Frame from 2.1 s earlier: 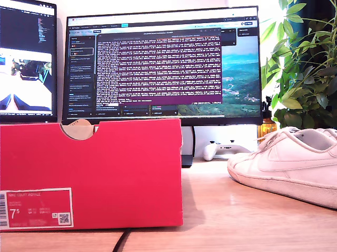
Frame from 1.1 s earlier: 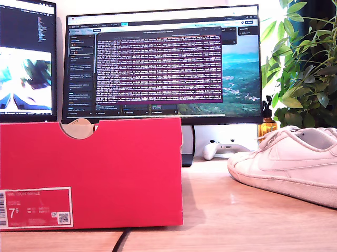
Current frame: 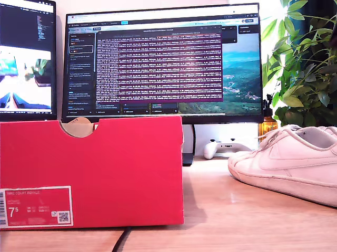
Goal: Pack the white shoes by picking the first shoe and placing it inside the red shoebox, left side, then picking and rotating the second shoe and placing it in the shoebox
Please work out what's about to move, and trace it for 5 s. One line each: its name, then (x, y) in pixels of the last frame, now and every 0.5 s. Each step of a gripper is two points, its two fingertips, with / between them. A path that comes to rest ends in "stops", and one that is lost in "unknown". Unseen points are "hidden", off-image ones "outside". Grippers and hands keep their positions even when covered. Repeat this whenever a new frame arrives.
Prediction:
white sneaker: (295, 166) (295, 166) (295, 166) (295, 166) (295, 166) (285, 132) (237, 99) (165, 88) (105, 84) (99, 114) (94, 144)
right gripper: outside (322, 90)/(332, 92) (310, 114)/(324, 116) (301, 154)/(318, 146) (303, 174)/(314, 161) (275, 135)/(282, 126) (213, 91)/(221, 86) (144, 71)/(154, 70) (86, 60)/(97, 61) (82, 90)/(95, 92) (79, 121)/(92, 124)

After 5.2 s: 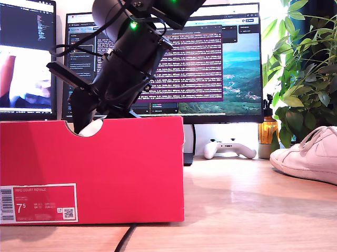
white sneaker: (319, 156) (319, 156) (319, 156) (319, 156) (319, 156) (319, 156) (319, 156) (318, 156) (315, 156) (313, 156) (284, 104)
right gripper: (77, 134)/(91, 138) (88, 109)/(102, 116) (99, 84)/(113, 95) (154, 73)/(168, 81) (238, 73)/(251, 70) (322, 72)/(335, 60) outside outside outside outside outside

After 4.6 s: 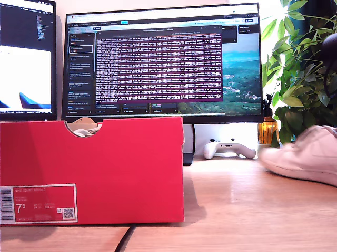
white sneaker: (313, 156) (276, 87) (235, 17) (196, 21) (157, 67) (152, 90) (150, 116) (151, 142) (147, 151) hidden hidden
right gripper: outside outside (275, 11)/(287, 21) (230, 12)/(240, 18) (189, 51)/(195, 57) (177, 72)/(183, 76) (168, 98)/(175, 101) (163, 127)/(170, 130) (151, 124)/(159, 129) (146, 85)/(152, 100) (175, 87)/(180, 96)

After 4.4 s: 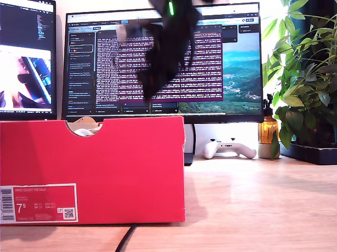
left gripper: outside outside outside outside (23, 59)/(26, 56) (27, 53)/(29, 49) outside outside outside outside outside
right gripper: (140, 84)/(147, 101) (169, 87)/(174, 97) (198, 90)/(201, 92) (227, 94)/(230, 94) (262, 79)/(264, 80) (268, 64)/(271, 66) outside outside outside outside outside

